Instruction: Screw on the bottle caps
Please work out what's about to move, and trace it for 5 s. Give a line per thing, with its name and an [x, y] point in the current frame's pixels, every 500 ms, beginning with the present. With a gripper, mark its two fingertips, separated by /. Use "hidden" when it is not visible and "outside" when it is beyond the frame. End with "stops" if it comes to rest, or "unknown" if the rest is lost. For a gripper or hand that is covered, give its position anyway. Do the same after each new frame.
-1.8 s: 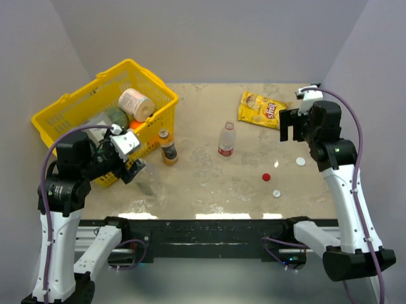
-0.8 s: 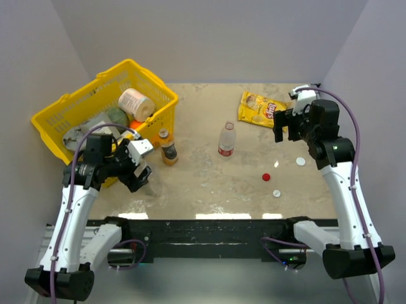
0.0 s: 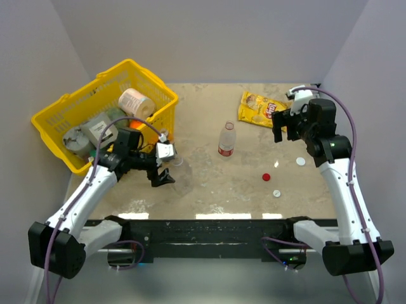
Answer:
large clear plastic bottle: [181, 175] [201, 177] [206, 176] [207, 175] [207, 173] [206, 171] [206, 169] [206, 168] [206, 169] [207, 172] [210, 175]
robot's left gripper: [172, 162]/[175, 181] [197, 166]/[199, 188] [187, 178]/[197, 198] [197, 176]/[208, 196] [199, 179]/[212, 195] [198, 174]/[212, 188] [196, 172]/[212, 186] [196, 171]/[212, 185] [197, 173]/[213, 188] [200, 172]/[214, 185] [205, 178]/[215, 191]
robot's right gripper: [274, 129]/[299, 122] [275, 133]/[299, 124] [274, 139]/[297, 128] [276, 145]/[298, 133] [275, 147]/[296, 135] [274, 151]/[295, 139] [257, 163]/[263, 154] [232, 159]/[232, 159] [223, 161]/[223, 161] [218, 170]/[219, 170] [249, 155]/[251, 153]

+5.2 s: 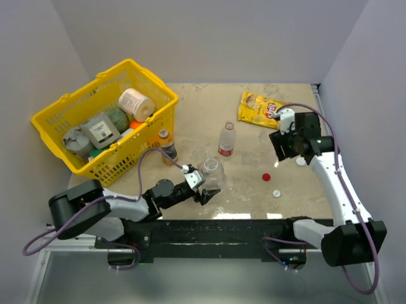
large clear plastic bottle: [211, 175] [212, 177] [214, 178] [214, 178] [214, 178] [214, 179] [217, 177] [212, 173] [215, 163] [218, 162] [219, 161]
large white cap: [301, 161] [301, 161] [301, 161] [301, 161] [301, 161] hidden hidden [266, 146] [256, 160] [250, 163] [244, 161]
robot's left gripper: [211, 172]/[220, 188] [208, 177]/[217, 193] [208, 178]/[216, 194] [208, 179]/[216, 195] [208, 180]/[216, 196] [208, 180]/[217, 196] [210, 173]/[216, 191] [197, 167]/[201, 186] [197, 153]/[200, 173] [206, 154]/[207, 174] [207, 153]/[208, 172]
robot's right gripper: [277, 154]/[292, 147] [291, 171]/[306, 166] [292, 163]/[305, 158] [294, 164]/[306, 159] [296, 165]/[307, 160] [298, 163]/[305, 160] [301, 135]/[308, 131] [267, 149]/[269, 137] [259, 166]/[257, 154] [252, 168]/[250, 156] [249, 167]/[247, 155]

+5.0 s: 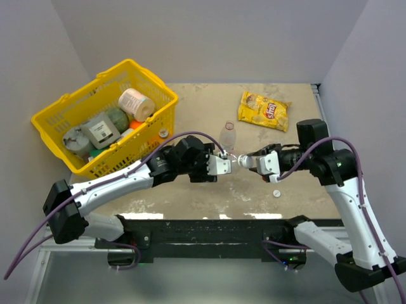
large clear plastic bottle: [219, 161] [219, 160] [220, 155] [214, 152] [208, 148] [214, 150] [218, 153] [222, 156] [226, 155] [226, 155] [222, 142]
large white cap: [244, 161] [244, 160] [244, 155] [236, 151] [231, 150] [237, 149] [242, 152] [246, 156] [249, 156] [250, 156] [246, 144]
robot's left gripper: [206, 153]/[208, 172] [205, 152]/[207, 171] [202, 146]/[205, 165] [193, 141]/[197, 159] [185, 136]/[188, 153] [201, 139]/[206, 157] [204, 146]/[208, 165] [209, 145]/[211, 165] [212, 144]/[214, 164] [213, 143]/[215, 163] [201, 128]/[205, 146]
robot's right gripper: [249, 167]/[247, 155] [247, 167]/[246, 155] [244, 159]/[245, 148] [236, 154]/[240, 147] [227, 152]/[232, 152] [261, 119]/[272, 111] [267, 165]/[270, 140] [256, 166]/[252, 144] [250, 163]/[247, 146] [250, 162]/[247, 150] [240, 147]/[243, 137]

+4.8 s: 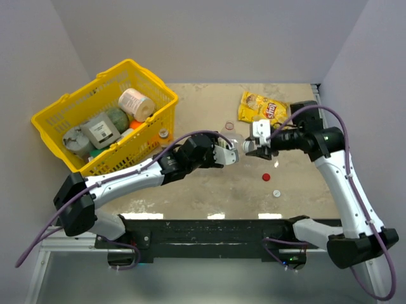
large clear plastic bottle: [226, 145] [214, 135] [214, 136] [217, 143] [220, 148] [222, 148] [222, 148] [219, 138] [216, 126] [222, 113] [234, 100]
large white cap: [249, 147] [239, 139] [240, 143] [240, 144] [242, 147] [244, 148] [245, 148] [242, 140] [241, 129] [243, 107] [245, 79]
robot's left gripper: [207, 133]/[210, 152] [195, 124]/[199, 140] [194, 124]/[198, 140] [199, 129]/[204, 148] [206, 142]/[209, 162] [208, 141]/[211, 161] [209, 140]/[212, 160] [201, 126]/[207, 145] [195, 116]/[200, 133] [197, 113]/[207, 130] [218, 108]/[232, 123]
robot's right gripper: [245, 153]/[245, 142] [235, 141]/[239, 137] [227, 141]/[234, 142] [259, 123]/[268, 104] [255, 146]/[257, 120] [250, 158]/[244, 137] [246, 157]/[241, 143] [239, 140]/[239, 129] [241, 122]/[242, 122] [261, 101]/[274, 93] [259, 108]/[271, 98]

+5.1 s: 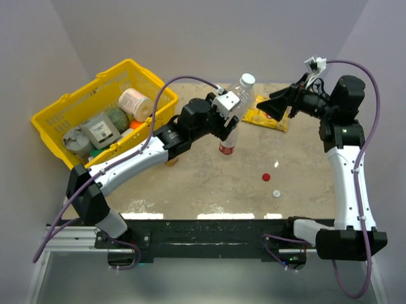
large clear plastic bottle: [237, 101] [243, 103] [243, 101] [249, 93] [286, 122] [289, 133] stops
large white cap: [247, 80] [255, 83] [255, 81] [261, 71] [288, 100] [293, 112] hidden hidden hidden hidden hidden
small bottle with red label: [229, 137] [244, 130] [246, 137] [246, 137] [246, 137] [244, 136] [244, 136] [245, 136] [247, 135] stops
robot's left gripper: [221, 110]/[235, 124] [227, 112]/[241, 126] [226, 110]/[240, 126] [218, 113]/[235, 132] [209, 126]/[225, 145] [210, 126]/[225, 146] [211, 129]/[226, 148] [213, 129]/[228, 148] [227, 136]/[242, 152] [232, 138]/[248, 151] [233, 139]/[247, 150]
robot's right gripper: [258, 104]/[270, 95] [250, 93]/[264, 86] [245, 87]/[252, 84] [250, 77]/[261, 72] [281, 107]/[293, 104] [287, 117]/[297, 116] [288, 115]/[300, 114] [285, 120]/[305, 118] [291, 113]/[313, 110] [294, 111]/[317, 108] [294, 103]/[318, 98]

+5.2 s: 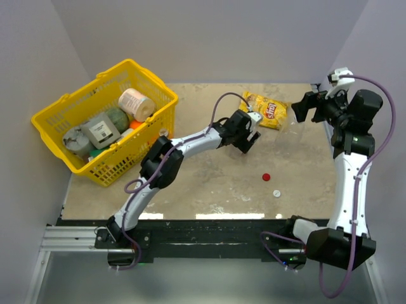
small bottle with red label: [249, 134] [249, 134] [242, 139] [225, 148] [217, 153] [216, 152] [216, 152] [216, 152] [214, 156] [211, 159] [214, 157]
red cap: [266, 177] [266, 177] [266, 177] [266, 177] [266, 177] [266, 177] [266, 177] hidden hidden [259, 141] [253, 141]
robot's left gripper: [235, 136]/[249, 147] [235, 141]/[245, 151] [224, 152]/[232, 160] [206, 159]/[214, 169] [201, 162]/[208, 172] [200, 162]/[208, 171] [200, 162]/[208, 171] [200, 162]/[208, 171] [200, 163]/[208, 172] [195, 165]/[201, 177] [199, 152]/[203, 166]
robot's right gripper: [293, 104]/[317, 98] [291, 108]/[314, 99] [282, 131]/[296, 111] [269, 186]/[268, 168] [264, 179]/[264, 169] [266, 179]/[266, 165] [267, 181]/[266, 169] [266, 182]/[265, 171] [265, 181]/[265, 174] [259, 145]/[261, 138] [251, 141]/[252, 135]

